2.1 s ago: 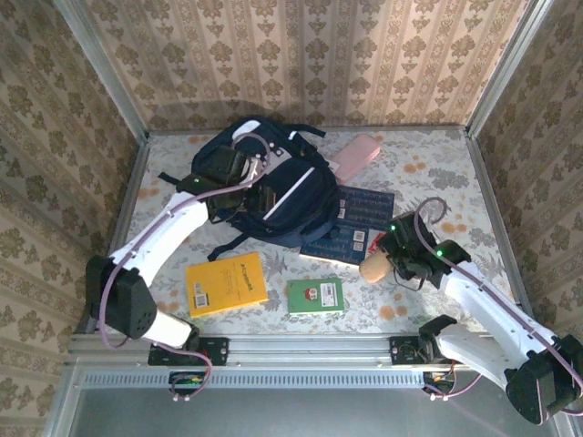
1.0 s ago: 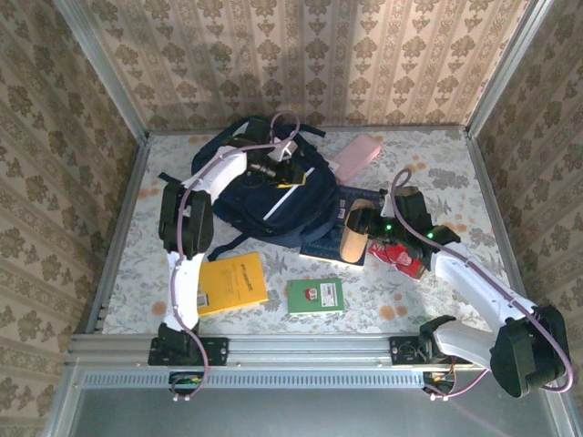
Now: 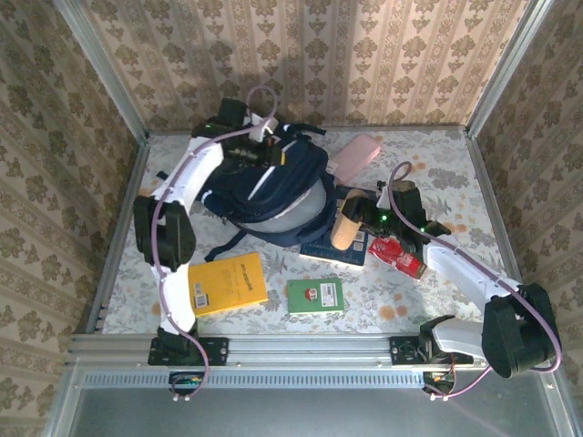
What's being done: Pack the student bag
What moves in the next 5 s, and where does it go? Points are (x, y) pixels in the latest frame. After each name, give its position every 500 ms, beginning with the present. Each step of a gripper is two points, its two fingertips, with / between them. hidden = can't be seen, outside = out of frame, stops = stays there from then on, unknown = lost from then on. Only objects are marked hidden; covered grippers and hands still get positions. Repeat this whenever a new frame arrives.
navy blue backpack: (266, 183) (261, 180) (265, 179) (267, 177) (270, 175) (265, 172) (251, 171) (241, 178) (239, 185) stops
tan glasses case: (349, 219) (321, 200) (293, 195) hidden hidden hidden hidden hidden hidden hidden hidden
robot's left gripper: (284, 162)/(284, 162) (276, 145)/(276, 145) (288, 136)/(288, 136) (291, 131)/(291, 131) (286, 125)/(286, 125) (276, 125)/(277, 125) (261, 126)/(262, 125) (262, 151)/(263, 151) (272, 137)/(292, 139) (280, 167)/(298, 167) (266, 156)/(284, 154)
robot's right gripper: (343, 208)/(354, 216) (313, 186)/(321, 198) (285, 179)/(293, 191) (258, 168)/(268, 179) (250, 163)/(268, 182) (252, 166)/(266, 181) (273, 168)/(293, 179) (320, 164)/(336, 168) (354, 175)/(374, 182) (341, 177)/(354, 188) (326, 166)/(334, 176)

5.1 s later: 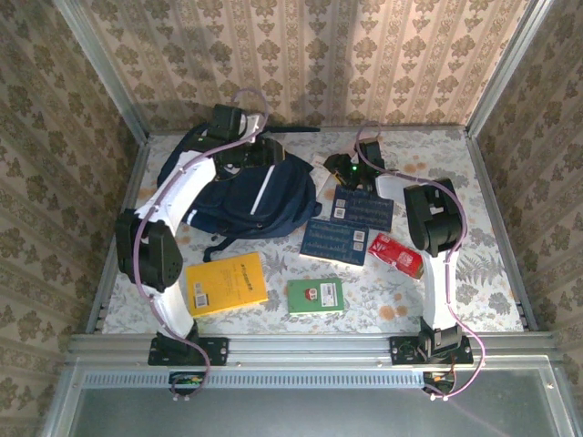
flat white stationery packet: (314, 180) (314, 180) (313, 180) (322, 182) (332, 158) (318, 202) (313, 206) (311, 203) (312, 203) (329, 205) (342, 213)
robot's left gripper: (264, 158)/(282, 156) (264, 157)/(281, 155) (265, 158)/(282, 155) (265, 161)/(282, 158) (256, 167)/(276, 167) (280, 191)/(292, 191) (306, 201)/(309, 200) (307, 197)/(307, 197) (306, 196)/(306, 196) (273, 177)/(286, 176) (258, 182)/(274, 179)
robot's right gripper: (325, 166)/(333, 175) (321, 173)/(328, 180) (319, 176)/(324, 180) (326, 181)/(327, 181) (340, 151)/(341, 152) (333, 190)/(333, 190) (327, 193)/(327, 194) (325, 195)/(330, 200) (319, 206)/(319, 206) (340, 209)/(340, 209) (349, 216)/(350, 216)

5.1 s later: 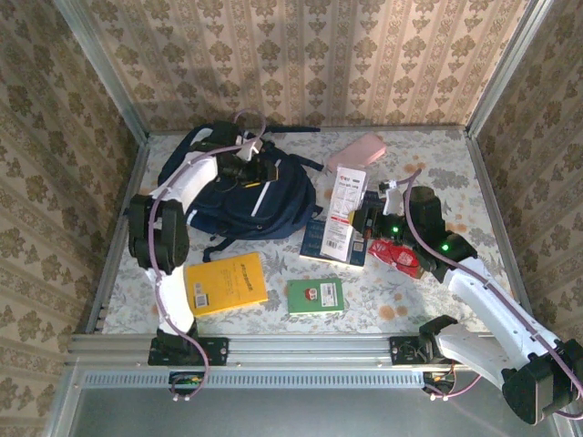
navy blue backpack: (239, 185) (239, 185) (239, 185) (240, 185) (248, 187) (249, 192) (250, 197) (250, 197) (249, 197) (252, 194) (255, 191)
flat white stationery packet: (344, 214) (344, 214) (343, 215) (343, 213) (336, 195) (321, 188) (305, 182) (305, 182) (300, 178) hidden hidden
robot's left gripper: (260, 182)/(275, 178) (267, 181)/(281, 177) (275, 182)/(286, 179) (278, 185)/(278, 185) (267, 161)/(268, 161) (271, 167)/(280, 168) (286, 183)/(305, 194) (286, 190)/(302, 202) (283, 188)/(283, 188) (255, 165)/(255, 166) (261, 159)/(262, 159)
robot's right gripper: (350, 216)/(350, 216) (349, 216)/(350, 216) (348, 217)/(349, 217) (349, 215)/(350, 215) (342, 196)/(343, 197) (310, 182)/(311, 183) (301, 178)/(302, 179) (300, 178)/(301, 178) (303, 180)/(303, 181) (289, 202)/(289, 203) (259, 183)/(260, 183)

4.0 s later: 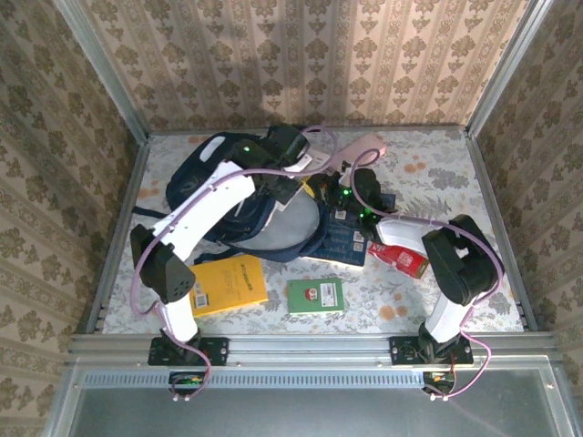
navy blue backpack: (249, 197) (252, 194) (255, 191) (258, 188) (249, 189) (240, 190) stops
pink pencil case: (358, 157) (358, 157) (358, 157) (358, 157) (358, 157) (358, 157) (358, 157) (358, 157) (358, 157) (364, 160) (373, 163)
robot's left gripper: (282, 187)/(283, 188) (255, 165)/(255, 166) (262, 159)/(262, 159) (268, 152)/(269, 152) (261, 145)/(262, 146) (264, 164)/(264, 164) (277, 187)/(277, 188) (285, 198)/(285, 199) stops
robot's right gripper: (303, 180)/(303, 181) (289, 203)/(289, 203) (259, 182)/(259, 183) (238, 172)/(240, 175) (234, 171)/(244, 183) (271, 181)/(285, 187) (321, 225)/(340, 224) (331, 162)/(345, 168) (320, 137)/(330, 144) (330, 149)/(342, 156) (349, 160)/(370, 163)

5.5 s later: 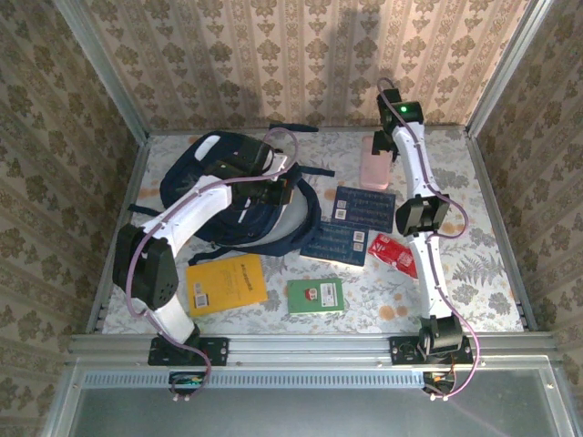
pink pencil case: (375, 163) (374, 163) (374, 163) (373, 162) (372, 165) (371, 173) (369, 181) (357, 203) (341, 206) (339, 206) (324, 189)
robot's left gripper: (289, 197)/(290, 197) (290, 196)/(290, 197) (290, 196)/(291, 196) (290, 196)/(290, 196) (291, 197)/(292, 197) (289, 195)/(300, 195) (287, 194)/(303, 195) (303, 187)/(320, 181) (325, 190)/(334, 185) (328, 187)/(333, 184) (308, 176)/(310, 170)
robot's right gripper: (385, 152)/(413, 154) (368, 158)/(398, 162) (362, 167)/(390, 170) (359, 174)/(384, 176) (364, 160)/(391, 161) (371, 136)/(402, 136) (366, 184)/(397, 177) (344, 224)/(372, 219) (327, 228)/(352, 221) (327, 227)/(356, 219) (354, 202)/(374, 216)

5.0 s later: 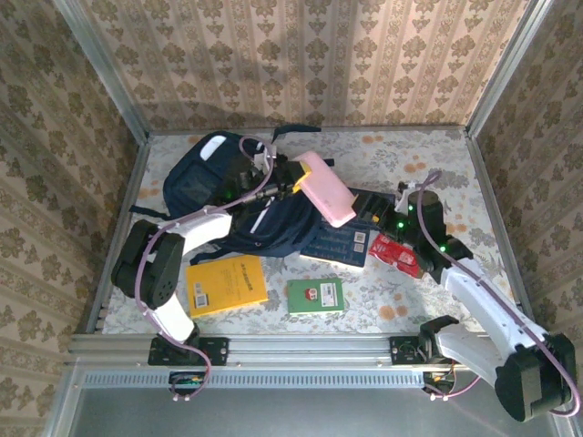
navy blue backpack: (242, 196) (242, 196) (242, 196) (242, 196) (242, 196) (242, 196) (243, 196) (247, 196) (257, 200) (263, 200) (263, 197)
pink pencil case: (324, 188) (326, 178) (331, 178) (346, 193) (359, 205) (361, 206) (360, 206) (354, 214) (322, 218) (297, 208) hidden
robot's left gripper: (308, 175)/(310, 170) (309, 166)/(310, 161) (310, 168)/(311, 158) (269, 168)/(288, 160) (265, 196)/(284, 195) (271, 198)/(288, 197) (282, 205)/(285, 205) (273, 181)/(274, 181) (271, 164)/(271, 164) (275, 160)/(276, 160) (279, 156)/(280, 156)
robot's right gripper: (353, 202)/(373, 216) (345, 181)/(344, 197) (347, 187)/(346, 193) (370, 202)/(371, 207) (374, 213)/(377, 218) (377, 213)/(379, 218) (376, 212)/(379, 217) (377, 220)/(380, 225) (341, 220)/(346, 225) (303, 201)/(308, 207) (271, 173)/(278, 183)

